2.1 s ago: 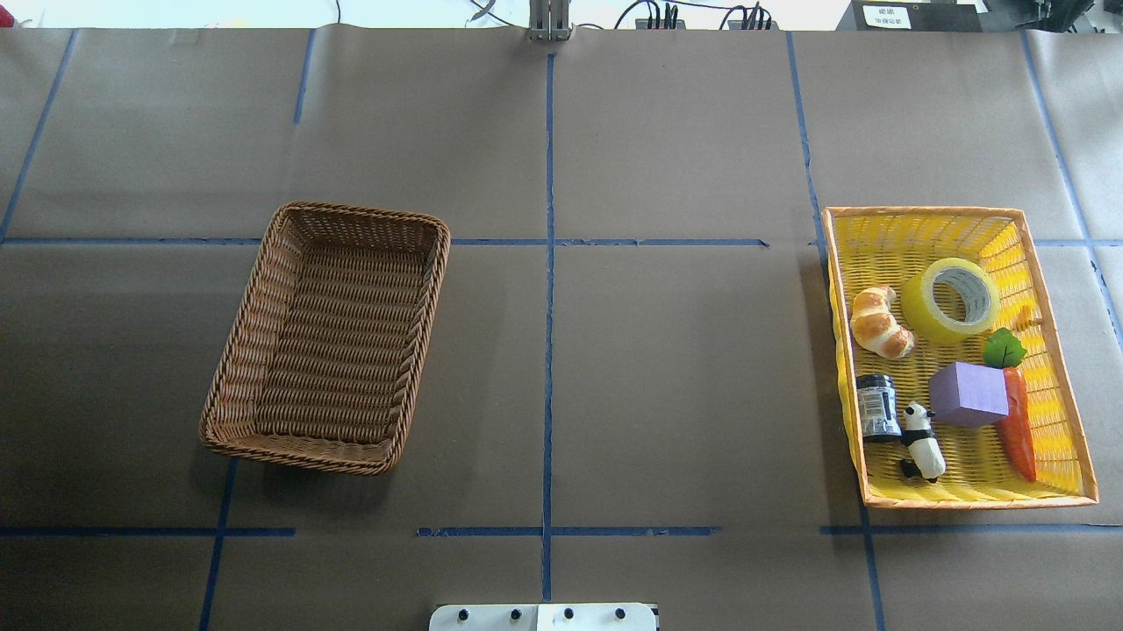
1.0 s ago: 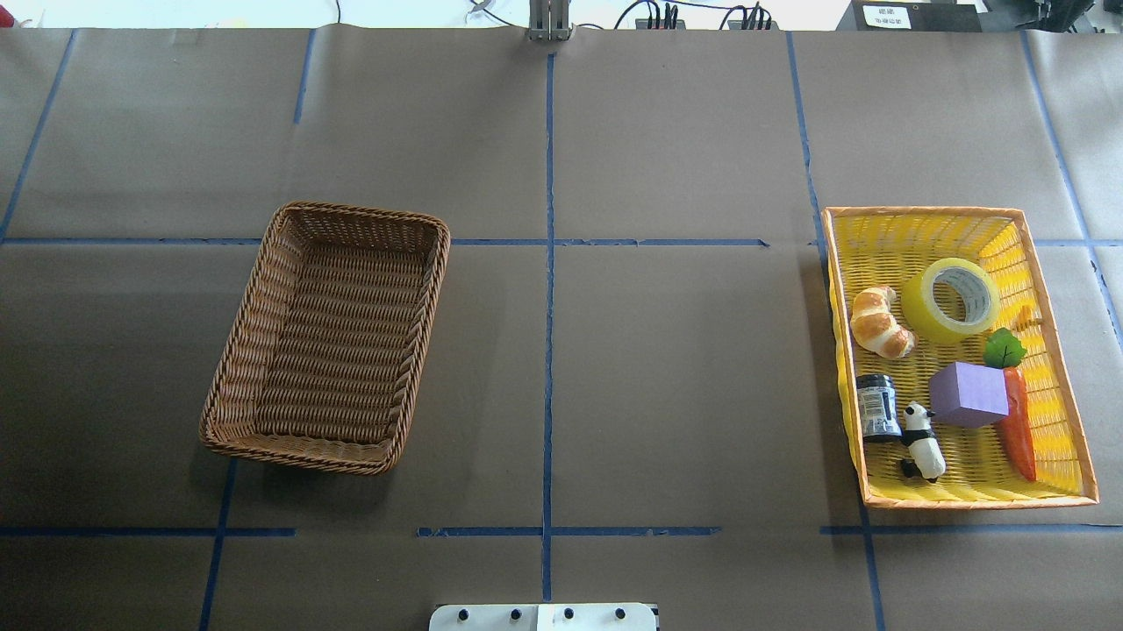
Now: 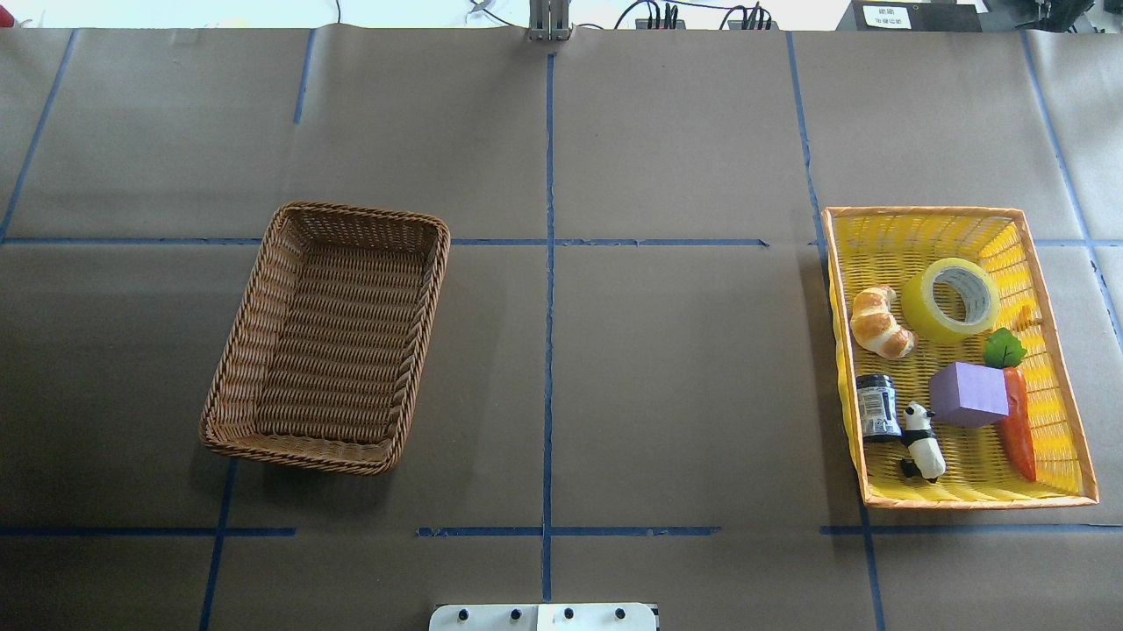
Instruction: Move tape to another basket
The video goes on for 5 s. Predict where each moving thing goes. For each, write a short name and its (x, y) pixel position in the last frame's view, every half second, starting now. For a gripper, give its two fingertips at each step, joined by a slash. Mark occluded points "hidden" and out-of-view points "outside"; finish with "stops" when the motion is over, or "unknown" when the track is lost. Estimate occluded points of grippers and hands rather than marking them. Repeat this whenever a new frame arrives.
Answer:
yellow tape roll: (951, 300) (951, 300) (951, 300) (951, 300) (951, 300) (951, 300) (955, 292) (961, 279) (946, 248) (893, 183) (781, 204)
robot's right gripper: outside outside (1072, 225)/outside (991, 261)/(1057, 259) (961, 281)/(1023, 278) (945, 299)/(1006, 294) (945, 306)/(994, 302) (967, 300)/(979, 299) (983, 258)/(995, 258) (905, 199)/(917, 203) (793, 223)/(803, 230)

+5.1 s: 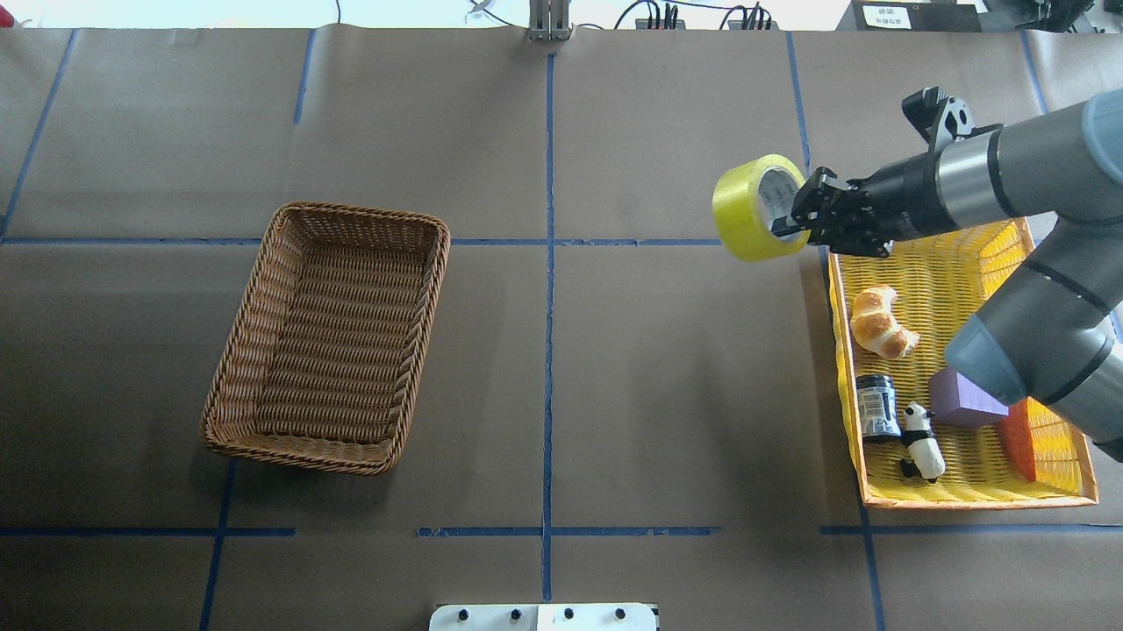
yellow tape roll: (762, 209) (690, 257) (665, 287) (641, 332) (634, 368) (599, 410) (570, 440) (546, 454) (539, 453) (540, 459) (543, 461)
robot's left gripper: outside (102, 295)/(149, 269) (178, 292)/(209, 245) (268, 295)/(278, 233) (353, 324)/(337, 244) (440, 364)/(423, 277) (488, 423)/(479, 338) (505, 437)/(499, 352) (544, 471)/(538, 384) (574, 466)/(572, 382) (580, 454)/(579, 386)
robot's right gripper: (774, 231)/(784, 239) (694, 280)/(702, 289) (663, 310)/(668, 320) (629, 351)/(630, 361) (612, 386)/(611, 396) (581, 427)/(581, 437) (564, 463)/(565, 471) (535, 470)/(537, 478) stops

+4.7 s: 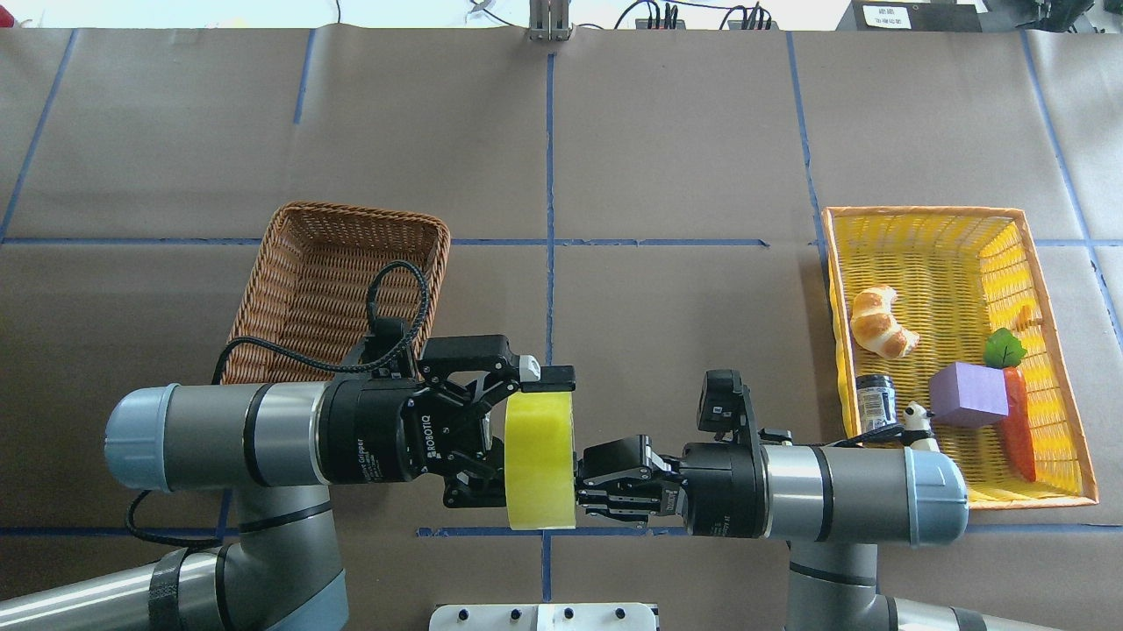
yellow tape roll: (540, 459) (544, 462) (546, 464) (548, 466) (548, 465) (495, 428) (430, 370) (382, 312) (354, 288) (339, 286) (322, 301)
robot's left gripper: (577, 462)/(575, 381) (580, 453)/(578, 388) (579, 450)/(577, 388) (580, 438)/(579, 399) (580, 426)/(579, 409) (543, 394)/(541, 376) (462, 333)/(463, 317) (419, 282)/(424, 268) (391, 267)/(399, 255) (380, 271)/(390, 262) (364, 290)/(376, 285)
robot's right gripper: (529, 476)/(531, 484) (532, 476)/(534, 484) (534, 475)/(536, 483) (534, 474)/(536, 485) (546, 460)/(554, 498) (561, 457)/(569, 496) (601, 410)/(610, 447) (654, 343)/(682, 364) (691, 290)/(745, 302) (763, 255)/(831, 259) (886, 229)/(960, 219)

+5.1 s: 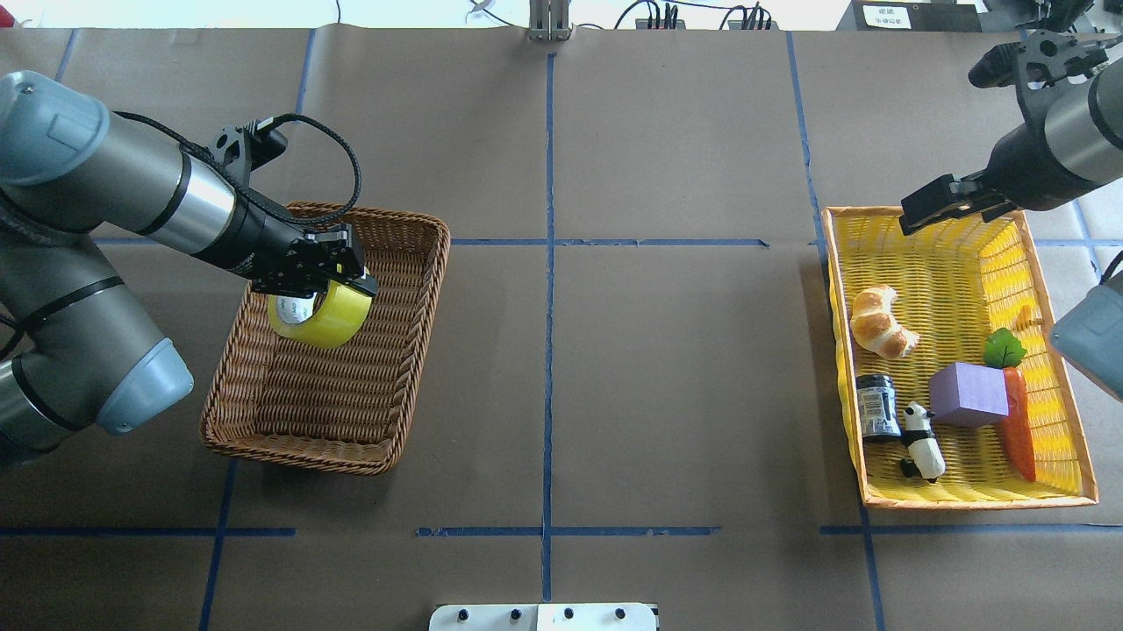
yellow tape roll: (319, 303) (314, 320) (314, 340) (333, 353) stops
robot's left gripper: (362, 296)/(374, 291) (353, 323)/(366, 321) (353, 341)/(366, 341) (346, 353)/(376, 352) (273, 314)/(345, 318) (152, 260)/(230, 269) outside/(55, 252) outside outside outside outside
robot's right gripper: (907, 228)/(981, 215) (1028, 225)/(1100, 203) (1077, 218)/outside (1087, 220)/outside (1102, 211)/outside outside outside outside outside stops

